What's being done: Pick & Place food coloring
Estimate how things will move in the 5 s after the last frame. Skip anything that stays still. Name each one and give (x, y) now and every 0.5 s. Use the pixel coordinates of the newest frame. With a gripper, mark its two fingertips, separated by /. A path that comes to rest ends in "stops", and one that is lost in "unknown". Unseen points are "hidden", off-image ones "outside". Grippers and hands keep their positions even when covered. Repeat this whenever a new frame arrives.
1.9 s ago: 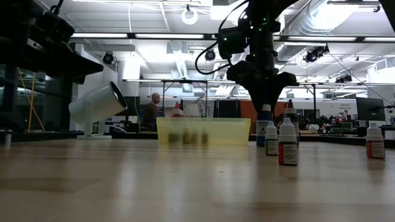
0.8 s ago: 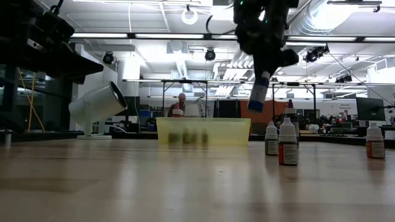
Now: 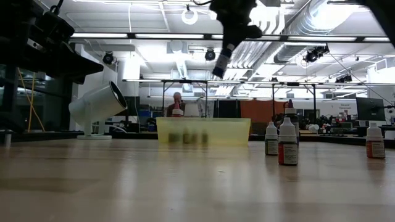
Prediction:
large blue food coloring bottle: (224, 58) (224, 89) (227, 111) (232, 121) (233, 123) stops
robot's right gripper: (224, 49)/(229, 52) (223, 85)/(226, 86) (225, 105)/(229, 106) (230, 109)/(235, 110) (231, 115)/(237, 116) (227, 114)/(235, 115) (228, 90)/(238, 91) (267, 74)/(274, 74) (289, 94)/(298, 96) (288, 112)/(298, 113) (288, 116)/(296, 116)

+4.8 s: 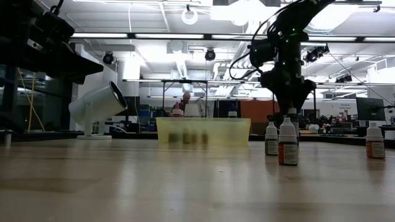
large purple food coloring bottle: (291, 125) (292, 123) (288, 100) (270, 79) (246, 84) (234, 106) (228, 115) (217, 120) (217, 123) stops
robot's right gripper: (285, 116)/(295, 117) (289, 116)/(295, 116) (291, 94)/(294, 95) (276, 61)/(278, 63) (244, 77)/(247, 79) (232, 100)/(235, 101) (232, 109)/(236, 110) (211, 108)/(216, 109) (216, 117)/(221, 117) (214, 117)/(220, 117) (213, 114)/(221, 114)

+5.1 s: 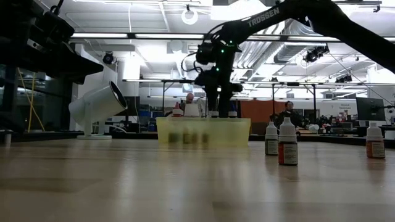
robot's right gripper: (211, 110)/(219, 111) (215, 78)/(222, 80) (246, 56)/(249, 62) (313, 69)/(306, 75) (370, 72)/(351, 78) outside/(382, 81) outside/(386, 98) (392, 118)/(373, 121) (372, 127)/(378, 128) (366, 128)/(380, 128) (362, 136)/(377, 135)

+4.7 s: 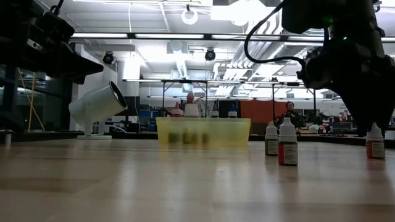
small orange-label food coloring bottle: (375, 141) (375, 141) (375, 141) (374, 141) (329, 96) (284, 89) (246, 100) (237, 123) (237, 135) stops
robot's right gripper: (367, 133)/(382, 133) (365, 136)/(379, 135) (370, 137)/(378, 137) (376, 142)/(381, 142) (332, 96)/(336, 98) (264, 62)/(267, 65) (244, 102)/(246, 102) (230, 122)/(231, 122) (237, 129)/(238, 129) stops

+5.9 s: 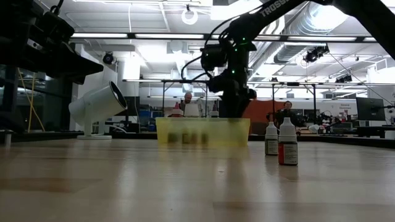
small dark food coloring bottle: hidden hidden hidden hidden hidden hidden hidden hidden (250, 90) (230, 103) (225, 118)
robot's right gripper: (231, 122)/(236, 123) (240, 96)/(243, 98) (274, 82)/(270, 86) (309, 115)/(297, 117) (300, 131)/(287, 131) (296, 134)/(286, 134) (292, 134)/(287, 134) (279, 118)/(276, 118) (249, 77)/(248, 78) (225, 91)/(226, 91) (221, 118)/(222, 119)

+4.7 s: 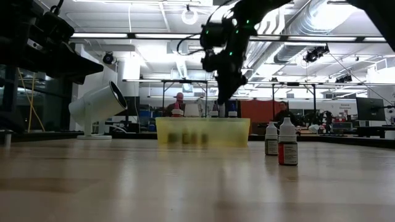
small dark food coloring bottle: (222, 108) (227, 124) (230, 135) stops
robot's right gripper: (220, 104)/(221, 105) (225, 125)/(227, 126) (226, 130)/(228, 130) (224, 128)/(228, 128) (227, 102)/(231, 105) (244, 83)/(241, 87) (263, 78)/(254, 83) (303, 58)/(289, 66) (373, 28)/(356, 42) outside outside

